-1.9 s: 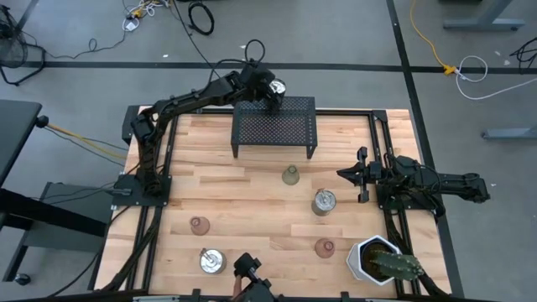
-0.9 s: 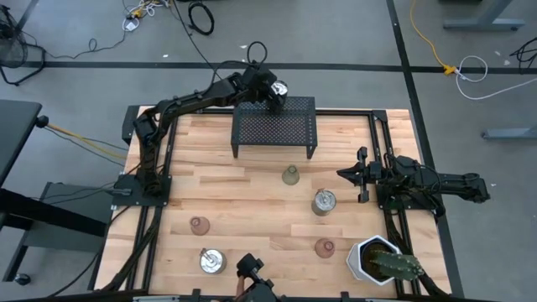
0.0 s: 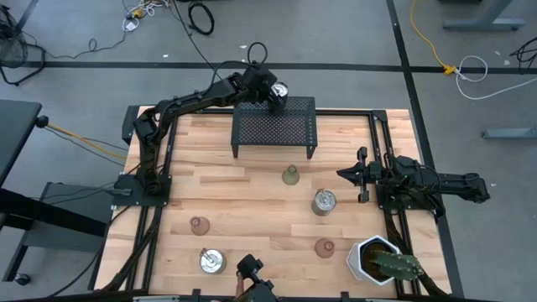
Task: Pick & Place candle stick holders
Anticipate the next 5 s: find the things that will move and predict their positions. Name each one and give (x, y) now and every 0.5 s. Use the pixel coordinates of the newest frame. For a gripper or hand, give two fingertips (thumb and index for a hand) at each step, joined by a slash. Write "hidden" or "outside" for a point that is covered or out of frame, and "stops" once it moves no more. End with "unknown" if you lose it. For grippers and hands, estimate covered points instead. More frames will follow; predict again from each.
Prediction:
operator's hand: (251, 287)/(240, 275) (251, 287)/(239, 275) (250, 288)/(237, 275) (248, 290)/(232, 277) (244, 293)/(227, 281) (242, 296)/(224, 286) (245, 295)/(230, 286) (246, 291)/(234, 281) (242, 293)/(227, 286) (228, 299)/(200, 293) (226, 299)/(199, 292)
robot's left gripper: (271, 86)/(284, 99) (271, 87)/(284, 100) (271, 89)/(284, 102) (267, 92)/(280, 106) (262, 93)/(275, 108) (260, 93)/(272, 107) (265, 83)/(276, 94) (268, 75)/(275, 83) (271, 82)/(275, 86) (273, 86)/(276, 88) (274, 86)/(274, 87)

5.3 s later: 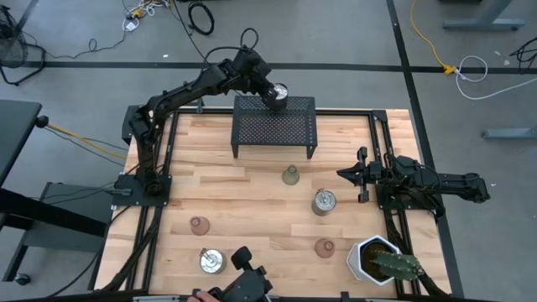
operator's hand: (225, 299)/(198, 292) (225, 299)/(197, 292) (223, 298)/(196, 290) (223, 298)/(196, 290) (223, 298)/(196, 290) (223, 298)/(196, 290) (223, 298)/(196, 290) (223, 298)/(196, 290) (225, 300)/(196, 297) (250, 300)/(236, 299) outside
robot's left gripper: (274, 86)/(274, 86) (271, 89)/(271, 89) (271, 87)/(271, 87) (272, 89)/(272, 89) (270, 89)/(270, 89) (269, 88)/(269, 88) (268, 87)/(268, 87) (268, 86)/(268, 86) (272, 84)/(272, 84) (273, 95)/(273, 95) (271, 105)/(271, 105)

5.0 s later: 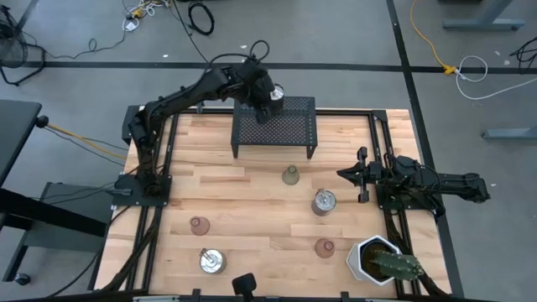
robot's left gripper: (271, 105)/(271, 105) (263, 119)/(263, 119) (247, 138)/(247, 138) (239, 153)/(239, 153) (237, 170)/(237, 170) (229, 194)/(229, 194) (214, 212)/(214, 212) (210, 215)/(210, 215) (204, 214)/(202, 220) (194, 214)/(187, 231) (192, 214)/(183, 234)

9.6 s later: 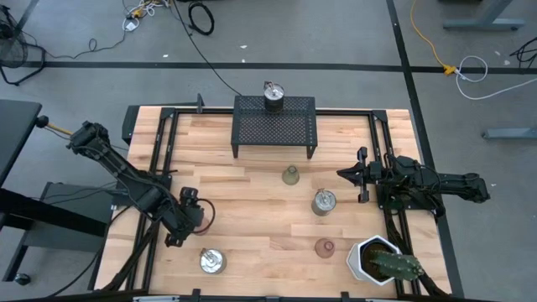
robot's left gripper: (199, 212)/(192, 232) (198, 214)/(192, 234) (200, 214)/(196, 234) (200, 216)/(196, 236) (202, 215)/(197, 236) (205, 223)/(195, 243) (205, 232)/(188, 250) (206, 241)/(187, 255) (211, 237)/(191, 251) (209, 250)/(185, 264) (215, 258)/(192, 274)

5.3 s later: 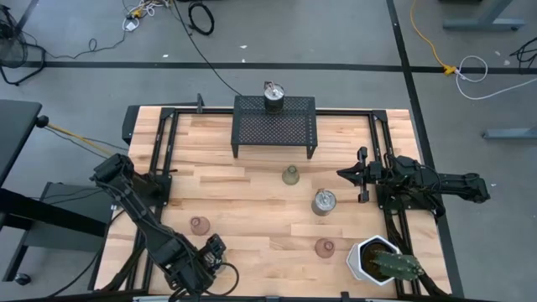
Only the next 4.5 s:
robot's left gripper: (217, 258)/(195, 275) (220, 252)/(202, 273) (214, 257)/(195, 278) (212, 255)/(193, 274) (211, 249)/(191, 268) (209, 246)/(190, 264) (210, 245)/(191, 263) (214, 249)/(196, 267) (215, 250)/(198, 269) (218, 254)/(200, 273)

